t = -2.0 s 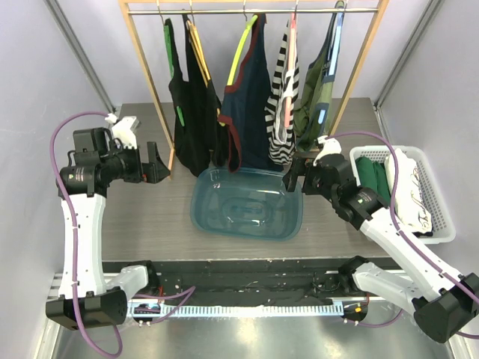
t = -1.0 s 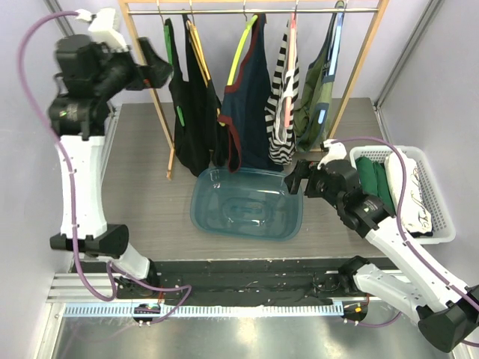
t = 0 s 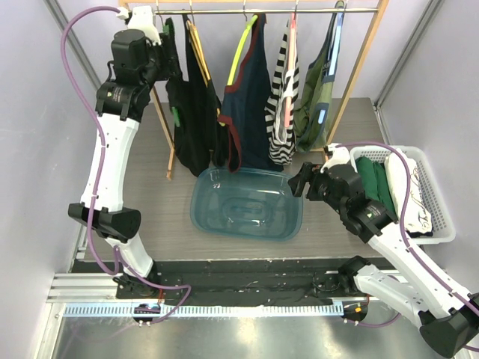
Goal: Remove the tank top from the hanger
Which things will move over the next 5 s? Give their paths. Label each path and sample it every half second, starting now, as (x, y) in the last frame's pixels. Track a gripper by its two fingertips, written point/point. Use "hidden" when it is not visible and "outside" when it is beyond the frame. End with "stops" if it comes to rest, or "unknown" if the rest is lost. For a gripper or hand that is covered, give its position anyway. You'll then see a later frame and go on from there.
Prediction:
green hanger: (171, 69) (167, 65) (163, 60) (152, 93) (143, 71) (99, 52) (145, 55) (158, 34) (154, 29) (179, 83) (204, 137)
black tank top: (187, 112) (184, 112) (180, 106) (169, 128) (165, 104) (165, 94) (201, 131) (213, 112) (211, 104) (211, 139) (210, 173)
robot's left gripper: (159, 61)/(174, 59) (164, 60)/(165, 60) (159, 54)/(160, 54) (147, 91)/(148, 91) (137, 75)/(138, 76) (102, 72)/(104, 73) (143, 78)/(144, 79) (162, 51)/(163, 53) (152, 26)/(153, 28) (171, 62)/(172, 63) (189, 145)/(190, 146)
robot's right gripper: (290, 182)/(311, 182) (295, 182)/(306, 182) (296, 182)/(304, 183) (295, 180)/(302, 180) (290, 176)/(298, 176) (290, 175)/(298, 175) (290, 175)/(299, 175) (291, 175)/(299, 175) (290, 177)/(298, 176) (291, 177)/(299, 177) (280, 169)/(297, 165)

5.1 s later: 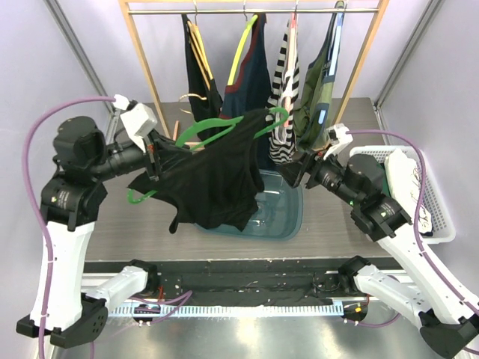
green hanger: (209, 147) (212, 152) (214, 154) (213, 158) (212, 168) (211, 173) (211, 174) (212, 169) (219, 155) (235, 142) (241, 186)
black tank top: (210, 179) (213, 185) (214, 185) (216, 189) (219, 195) (224, 196) (230, 196) (239, 194) (232, 196) (219, 200) (219, 210)
robot's left gripper: (191, 149)/(191, 150) (198, 155)/(198, 156) (200, 157)/(200, 157) (200, 160)/(200, 161) (198, 169)/(199, 170) (195, 175)/(196, 176) (194, 176)/(195, 177) (190, 177)/(190, 178) (198, 155)/(198, 155) (217, 142)/(218, 143) (225, 185)/(225, 186)
robot's right gripper: (278, 167)/(295, 161) (262, 149)/(275, 140) (254, 140)/(263, 134) (261, 142)/(262, 142) (274, 153)/(274, 153) (282, 161)/(283, 161) (301, 156)/(302, 156) (337, 153)/(338, 154) (288, 169)/(301, 169) (283, 151)/(302, 136) (280, 166)/(290, 139)

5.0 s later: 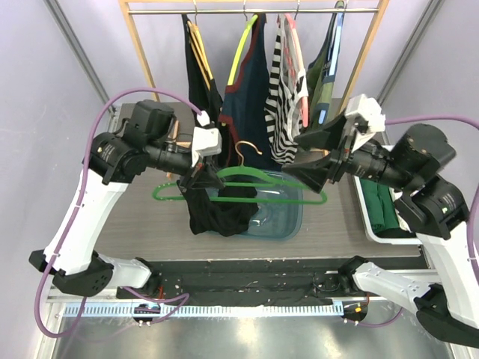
green hanger: (240, 186) (244, 187) (253, 186) (265, 176) (277, 164) (276, 164) (276, 164) (284, 172) (322, 175) (338, 167) (303, 177)
black tank top: (219, 210) (221, 210) (223, 209) (226, 201) (229, 191) (229, 191) (229, 190) (226, 186) (227, 177) (241, 204) (244, 208)
robot's left gripper: (224, 184)/(224, 185) (228, 184)/(228, 185) (238, 184)/(238, 185) (226, 114)/(237, 152) (207, 138)/(223, 169) (219, 135)/(230, 150) (229, 140)/(229, 140) (206, 127)/(206, 127) (220, 108)/(220, 108) (238, 149)/(249, 173) (214, 143)/(221, 181)
robot's right gripper: (281, 164)/(293, 137) (270, 192)/(273, 168) (267, 180)/(267, 179) (282, 167)/(283, 166) (285, 157)/(286, 156) (283, 160)/(284, 158) (283, 158)/(284, 157) (295, 167)/(296, 166) (335, 177)/(336, 175) (359, 170)/(361, 169) (314, 169)/(316, 168)

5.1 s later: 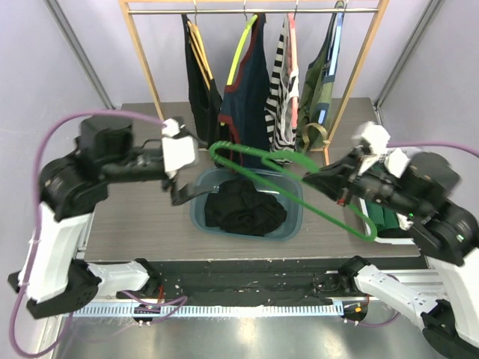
green hanger: (295, 179) (266, 201) (263, 201) (250, 192) (199, 165) (133, 132) (127, 118) (149, 102) (155, 80) (163, 63) (163, 55)
navy tank top with red trim: (249, 108) (250, 108) (250, 108) (250, 108) (250, 108) (239, 106) stops
robot's left gripper: (208, 148)/(214, 188) (218, 187)/(213, 224) (223, 198)/(221, 208) (221, 194)/(221, 195) (168, 196)/(168, 197) (108, 168)/(108, 168) (100, 156)/(101, 157) (147, 118)/(148, 118) (144, 94)/(144, 94) (154, 80)/(154, 80) (154, 71)/(155, 71)
robot's right gripper: (303, 174)/(305, 173) (274, 193)/(275, 191) (275, 192)/(275, 190) (276, 194)/(281, 173) (301, 168)/(325, 141) (288, 149)/(313, 129) (289, 153)/(312, 132) (297, 159)/(319, 137) (288, 166)/(307, 146) (283, 171)/(299, 152) (283, 173)/(298, 155)

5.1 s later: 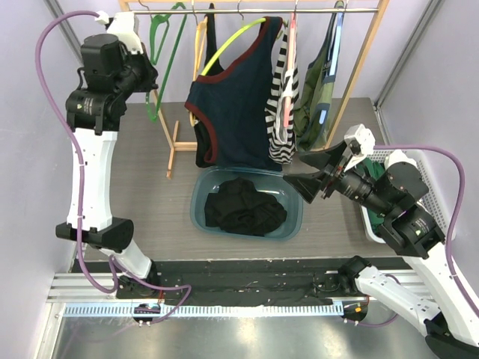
green hanger: (163, 54) (161, 58) (161, 59) (161, 61) (162, 63) hidden hidden (161, 63) stops
black tank top: (208, 103) (208, 103) (208, 103) (208, 103) (208, 103) (208, 103) (208, 102) (210, 102) (215, 106) (216, 107) (216, 111)
navy tank top with red trim: (237, 105) (237, 105) (237, 105) (237, 105) (237, 105) (237, 105) (238, 105) (245, 106) (256, 111) stops
robot's left gripper: (155, 72)/(156, 72) (154, 75)/(155, 75) (152, 77)/(153, 77) (131, 81)/(165, 83) (115, 38)/(155, 36) (174, 39)/(208, 44) (174, 36)/(209, 43) (187, 42)/(220, 50) (220, 60)/(251, 75) (205, 75)/(235, 90) (189, 84)/(210, 91)
robot's right gripper: (284, 173)/(299, 155) (287, 175)/(302, 157) (289, 177)/(303, 159) (288, 177)/(303, 159) (286, 178)/(301, 161) (287, 179)/(302, 162) (287, 181)/(303, 166) (291, 182)/(306, 167) (294, 184)/(310, 168) stops

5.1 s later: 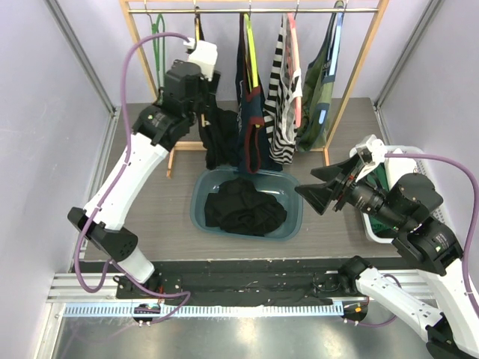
green hanger: (159, 63) (163, 63) (160, 63) (159, 63) (157, 68) (156, 82) (159, 81) (159, 60) (159, 59) (159, 60) (154, 69)
orange-yellow hanger: (201, 66) (207, 64) (209, 57) (207, 69) (197, 80) (187, 80) (199, 71) (202, 54) (199, 52) (192, 59) (177, 67)
black tank top: (216, 111) (218, 109) (216, 101) (214, 107) (207, 118) (197, 126) (202, 120) (207, 105) (209, 101) (204, 105) (195, 111)
robot's left gripper: (187, 85)/(208, 91) (201, 93)/(202, 93) (193, 80)/(195, 81) (188, 104)/(190, 105) (174, 107)/(176, 108) (158, 120)/(160, 121) (175, 90)/(177, 92) (175, 81)/(178, 82) (182, 76)/(184, 77) (167, 88)/(170, 89) (163, 105)/(165, 106)
robot's right gripper: (295, 185)/(311, 170) (295, 182)/(310, 168) (295, 182)/(310, 168) (295, 182)/(310, 168) (290, 175)/(305, 163) (281, 171)/(295, 161) (281, 170)/(295, 160) (284, 168)/(299, 158) (288, 163)/(305, 156) (286, 161)/(303, 156) (283, 158)/(300, 154)

